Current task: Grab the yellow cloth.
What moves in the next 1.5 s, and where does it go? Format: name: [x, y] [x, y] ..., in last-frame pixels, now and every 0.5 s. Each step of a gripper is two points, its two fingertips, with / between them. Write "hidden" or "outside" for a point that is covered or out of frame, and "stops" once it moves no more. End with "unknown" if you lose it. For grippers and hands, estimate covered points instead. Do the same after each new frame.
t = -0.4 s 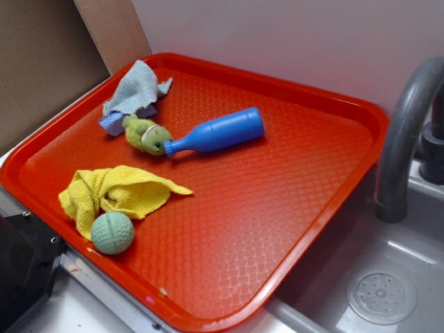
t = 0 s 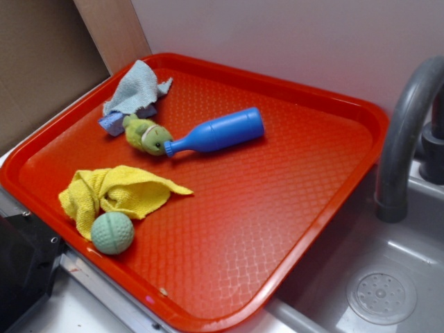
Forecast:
robot's right gripper: outside [43, 106]/[92, 106] [91, 166]/[134, 169] [110, 190]/[146, 196]

